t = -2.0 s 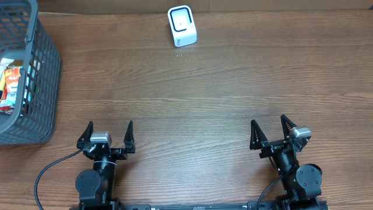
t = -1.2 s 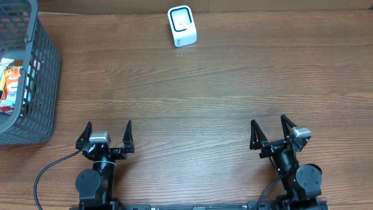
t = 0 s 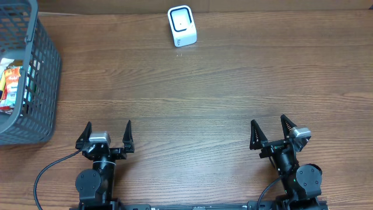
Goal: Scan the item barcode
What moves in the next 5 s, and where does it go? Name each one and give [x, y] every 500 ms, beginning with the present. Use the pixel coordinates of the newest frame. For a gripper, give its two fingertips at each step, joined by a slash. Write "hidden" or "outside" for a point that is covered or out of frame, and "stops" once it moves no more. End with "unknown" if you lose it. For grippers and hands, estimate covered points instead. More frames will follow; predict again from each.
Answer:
robot's left gripper: [95, 123]/[127, 123] [95, 123]/[127, 123] [95, 123]/[127, 123] [95, 123]/[127, 123] [95, 123]/[127, 122] [92, 122]/[124, 120] [77, 114]/[119, 120] [45, 90]/[98, 97] [60, 52]/[103, 56] outside/[29, 46] outside/[2, 65]

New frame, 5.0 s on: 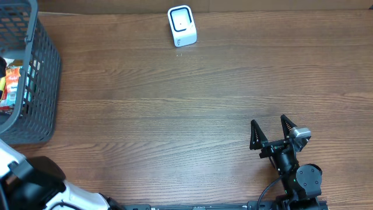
teal wipes packet: [14, 89] [14, 89] [14, 89] [14, 89] [14, 88] [13, 85] [5, 70] [22, 51] [82, 50] [186, 80] [235, 100]
small orange tissue pack: [13, 79] [13, 79] [13, 79] hidden hidden hidden hidden hidden [30, 29] hidden hidden
robot's left gripper: outside/[2, 65] outside/[21, 76] [19, 87]/[44, 81] [19, 91]/[45, 85] [24, 92]/[41, 87] [25, 91]/[38, 86] [13, 83]/[26, 77] outside [95, 45]/[114, 45] [201, 77]/[215, 79] [231, 103]/[245, 104]

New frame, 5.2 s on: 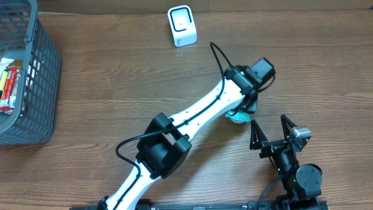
teal wipes packet: [241, 105] [245, 113] stops
small orange tissue pack: hidden hidden hidden [247, 110] [247, 110] [246, 110] [245, 110] hidden hidden hidden [177, 110]
robot's left gripper: [234, 108]/[247, 109] [231, 113]/[255, 116] [233, 100]/[263, 104] [225, 97]/[247, 101] [229, 107]/[249, 112] [234, 110]/[247, 113] [240, 112]/[244, 112] [240, 104]/[240, 104] [195, 96]/[195, 96] [177, 109]/[177, 109] [175, 111]/[178, 112]

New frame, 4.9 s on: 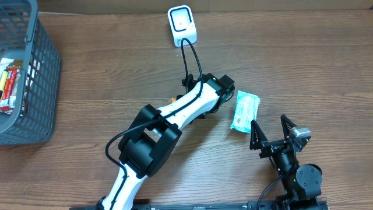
teal wipes packet: [245, 111] [245, 111] [245, 111] [245, 112] [245, 112] [245, 112] [244, 111] [243, 111] [242, 110] [239, 108] [233, 107]
robot's left gripper: [176, 111]/[178, 111] [178, 105]/[182, 106] [214, 95]/[231, 97] [230, 109]/[246, 113] [236, 114]/[243, 116] [237, 111]/[237, 111] [228, 94]/[232, 94] [236, 108]/[250, 113] [234, 114]/[247, 118] [239, 115]/[240, 115] [228, 111]/[228, 111]

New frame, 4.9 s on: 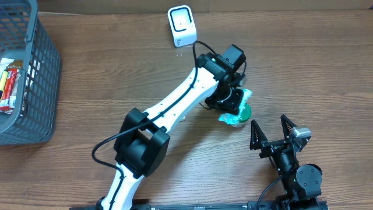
teal wipes packet: [235, 106] [217, 114] [202, 121] [202, 121] [202, 121] [202, 121] [210, 122] [213, 122] stops
small orange tissue pack: [177, 110] hidden hidden hidden [177, 110] [181, 111] [195, 114] stops
robot's left gripper: [233, 112]/[233, 112] [214, 109]/[216, 109] [204, 108]/[219, 110] [163, 100]/[178, 100] [148, 109]/[161, 109] [161, 113]/[172, 113] [174, 118]/[185, 119] [174, 117]/[186, 117] [83, 44]/[112, 41] outside/[6, 41] outside

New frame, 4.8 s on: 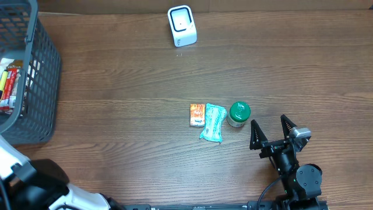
beige and red snack bag: [10, 86] [10, 86] [10, 86] [10, 86] [12, 87] [5, 78] [3, 55] [93, 58] [157, 98] [171, 115] [173, 118]
robot's left gripper: outside outside/[13, 79] outside/[26, 85] [5, 93]/[31, 87] [17, 93]/[24, 92] [4, 84]/[10, 82] outside [95, 60]/[102, 58] [157, 105]/[163, 104] [167, 122]/[172, 121] [158, 124]/[180, 118]

